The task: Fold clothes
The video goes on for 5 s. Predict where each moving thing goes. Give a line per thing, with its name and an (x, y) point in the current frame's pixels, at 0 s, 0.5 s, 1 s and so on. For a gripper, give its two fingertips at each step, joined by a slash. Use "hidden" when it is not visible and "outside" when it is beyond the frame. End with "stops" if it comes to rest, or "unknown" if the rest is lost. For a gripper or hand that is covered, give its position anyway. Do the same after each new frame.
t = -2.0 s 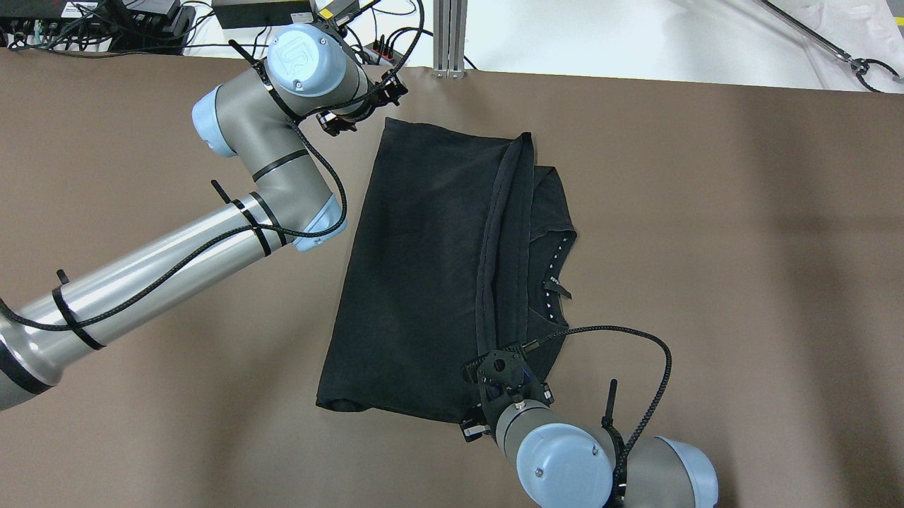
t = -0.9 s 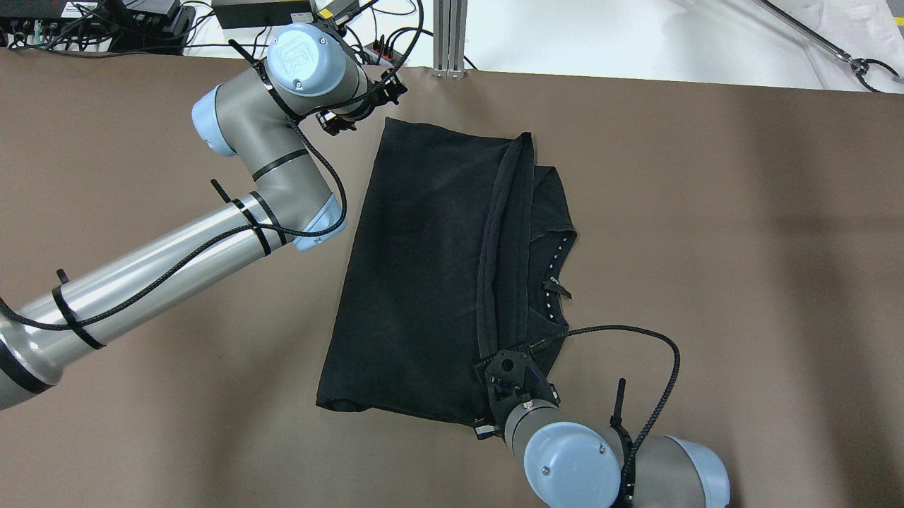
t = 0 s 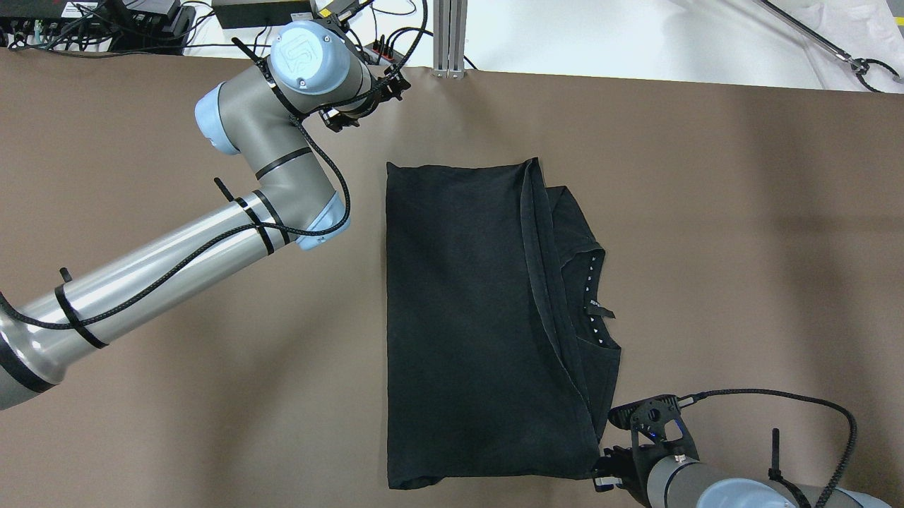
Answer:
robot's left gripper: (356, 120)/(395, 96) (357, 119)/(396, 95) (356, 118)/(395, 94) (356, 119)/(395, 94) (355, 120)/(394, 95) (353, 120)/(392, 96) (352, 119)/(391, 94) (352, 118)/(391, 94) (352, 116)/(392, 91) (340, 118)/(382, 92) (329, 122)/(372, 96)
robot's right gripper: (608, 454)/(613, 452) (554, 406)/(598, 395) (542, 347)/(590, 330) (541, 343)/(587, 326) (555, 322)/(599, 304) (592, 309)/(634, 289) (549, 280)/(593, 262) (549, 251)/(592, 237) (575, 227)/(619, 214) (551, 281)/(600, 290) (540, 365)/(583, 390)

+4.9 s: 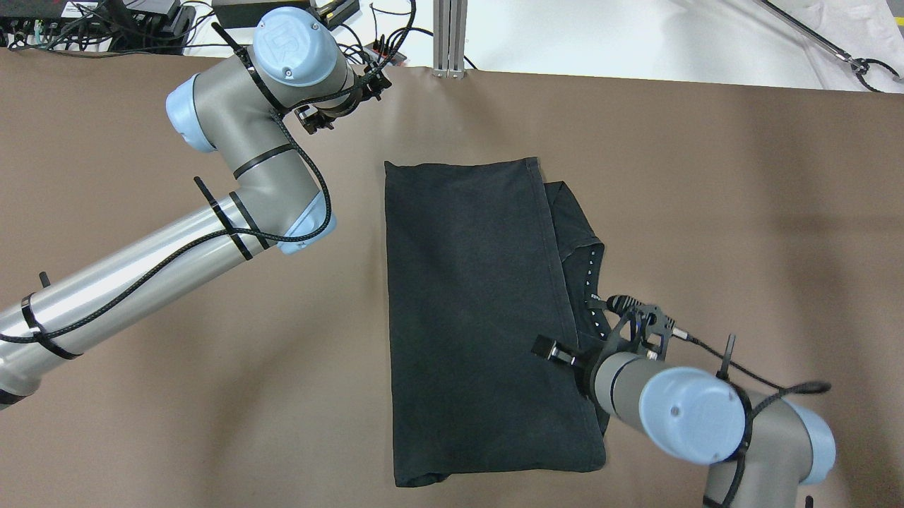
black T-shirt: (493, 320) (493, 320) (493, 320) (493, 320) (493, 320) (491, 320) (490, 326) (491, 337) (491, 348) stops
robot's left gripper: (331, 122)/(374, 95) (326, 120)/(369, 93) (327, 117)/(369, 90) (327, 119)/(369, 91) (326, 120)/(368, 92) (326, 121)/(368, 92) (327, 167)/(370, 135) (299, 330)/(343, 293) (325, 460)/(366, 428) (342, 477)/(375, 452) (347, 478)/(376, 456)
robot's right gripper: (543, 347)/(589, 371) (557, 403)/(594, 426) (579, 439)/(612, 459) (584, 447)/(604, 459) (589, 448)/(599, 454) (570, 440)/(571, 441) (559, 448)/(560, 448) (558, 495)/(559, 495) (558, 503)/(559, 503) stops

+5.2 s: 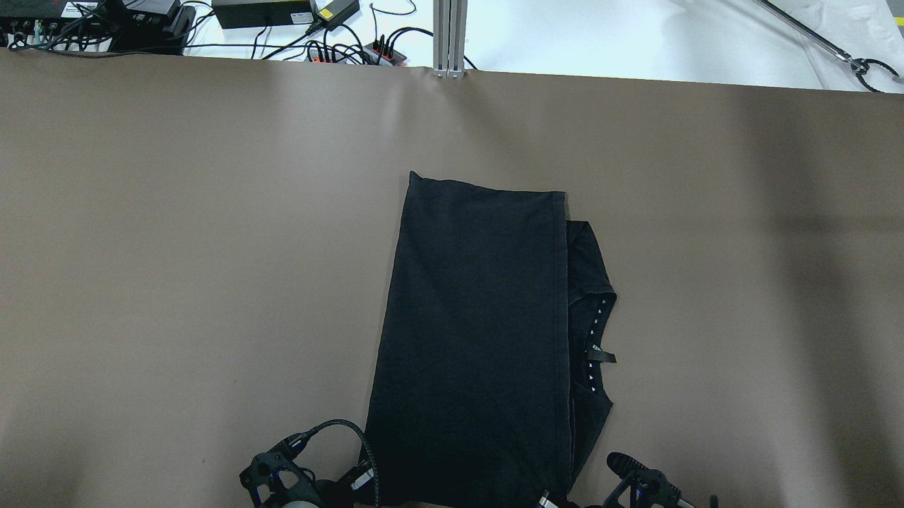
black T-shirt: (492, 351) (491, 351) (491, 352) (490, 351) (489, 339) (492, 293) (492, 246) (507, 236) stops
robot's left gripper: (347, 479)/(376, 457) (348, 480)/(376, 458) (362, 482)/(365, 480) (366, 463)/(367, 462) (369, 359)/(369, 358) (387, 233)/(388, 232) (404, 160)/(406, 158) (397, 134)/(415, 119) (381, 130)/(420, 103) (272, 110)/(318, 105) (31, 63)/(88, 85)
robot's right gripper: (556, 503)/(557, 503) (555, 503)/(556, 503) (555, 501)/(556, 502) (550, 476)/(551, 477) (559, 358)/(560, 358) (577, 274)/(578, 274) (574, 206)/(575, 207) (572, 160)/(598, 169) (576, 158)/(622, 166) (649, 156)/(696, 149) (801, 145)/(855, 130)

